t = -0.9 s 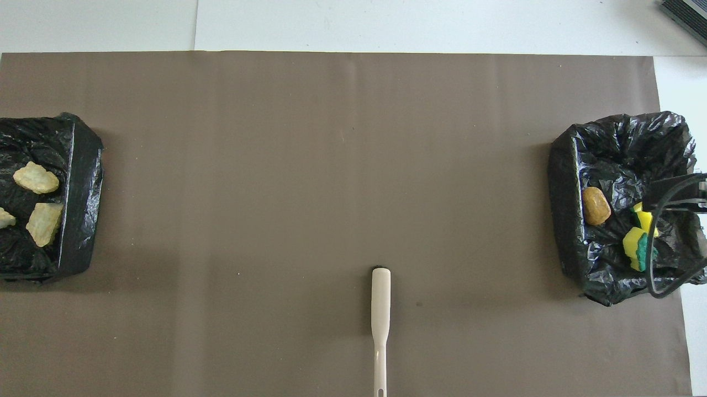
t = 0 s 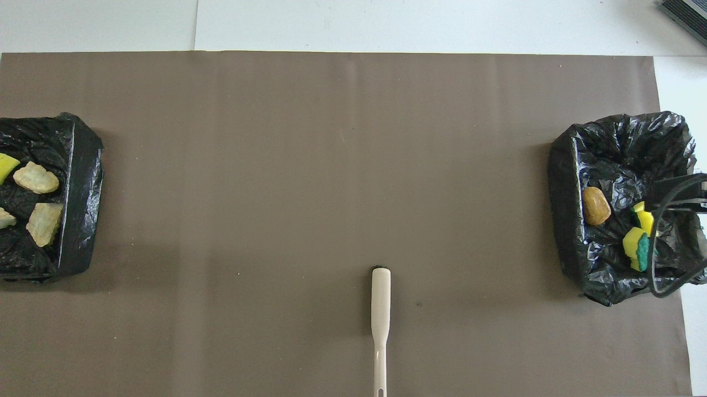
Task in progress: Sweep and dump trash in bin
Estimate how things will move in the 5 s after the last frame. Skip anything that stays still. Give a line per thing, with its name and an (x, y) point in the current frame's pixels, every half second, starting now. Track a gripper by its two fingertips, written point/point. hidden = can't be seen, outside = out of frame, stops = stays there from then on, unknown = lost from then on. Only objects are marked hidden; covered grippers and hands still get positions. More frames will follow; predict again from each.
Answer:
beige dustpan: hidden (7, 163) (151, 145) (264, 150) (338, 157) (363, 164) (372, 165) stops
robot's left gripper: outside outside (103, 187)/(90, 174) (266, 194)/(251, 187) (341, 198)/(327, 198) (373, 203)/(360, 202) (387, 201)/(350, 198) (367, 176)/(323, 173) (277, 158)/(224, 151) (145, 158)/(80, 147) (70, 181)/outside
robot's right gripper: outside/(648, 203) (699, 214)/(633, 204) (695, 214)/(629, 205) (696, 214)/(630, 205) (697, 214)/(631, 205) (697, 214)/(631, 205) (697, 214)/(631, 205) (697, 214)/(631, 205) (697, 214)/(631, 205) (697, 214)/(631, 205) outside/(654, 205)

